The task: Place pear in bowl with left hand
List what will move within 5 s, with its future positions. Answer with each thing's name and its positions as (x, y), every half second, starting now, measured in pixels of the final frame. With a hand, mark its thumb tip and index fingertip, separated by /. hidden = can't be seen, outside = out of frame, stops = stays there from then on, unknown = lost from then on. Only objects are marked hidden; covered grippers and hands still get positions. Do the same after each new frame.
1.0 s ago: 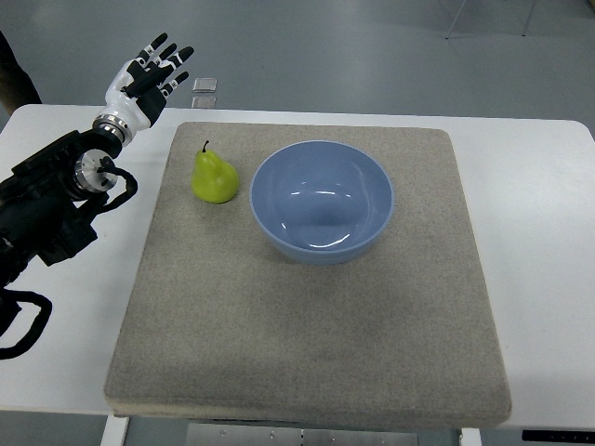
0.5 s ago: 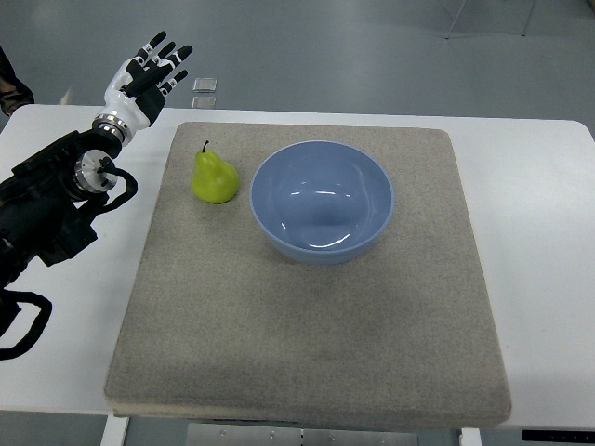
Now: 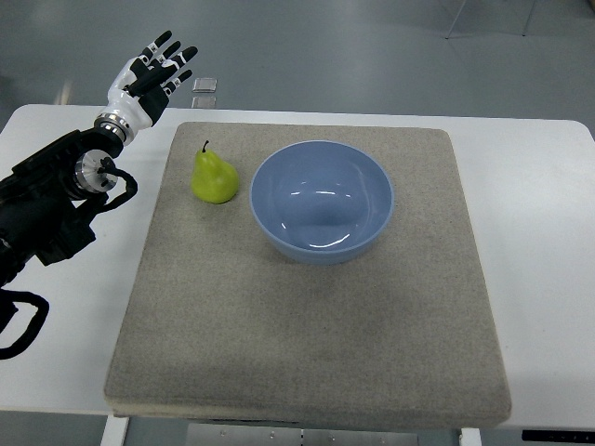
green pear: (215, 177) (215, 177) (215, 177) (215, 177) (215, 177) (215, 177) (215, 177) (214, 176) (217, 169) (252, 153) (295, 143)
black and white robot hand: (196, 49)/(170, 33) (219, 74)/(205, 30) (220, 111)/(231, 51) (208, 145)/(243, 87) (195, 171)/(241, 122) (193, 191)/(240, 148) (196, 199)/(240, 160) (201, 199)/(238, 165) (208, 194)/(240, 162) (243, 180)/(277, 146) (284, 172)/(323, 135)

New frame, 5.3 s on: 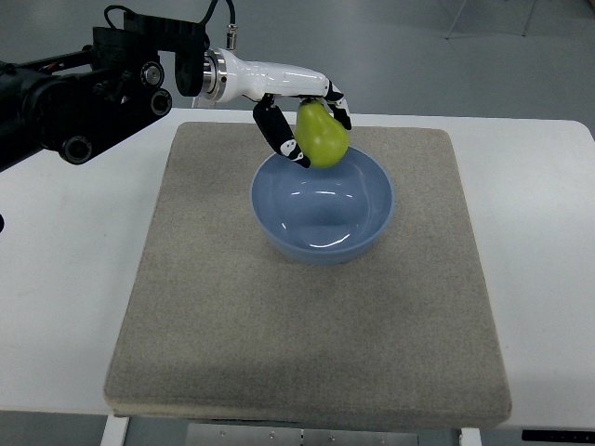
green pear: (321, 137) (332, 174) (336, 192) (334, 200) (329, 209) stops
black and white robot hand: (309, 166)/(350, 128) (318, 200)/(360, 168) (321, 217)/(363, 188) (326, 209)/(373, 175) (332, 193)/(390, 148) (315, 147)/(368, 88) (279, 104)/(302, 31) (261, 87)/(248, 20) (237, 83)/(205, 54) (223, 77)/(197, 61) (218, 74)/(192, 60)

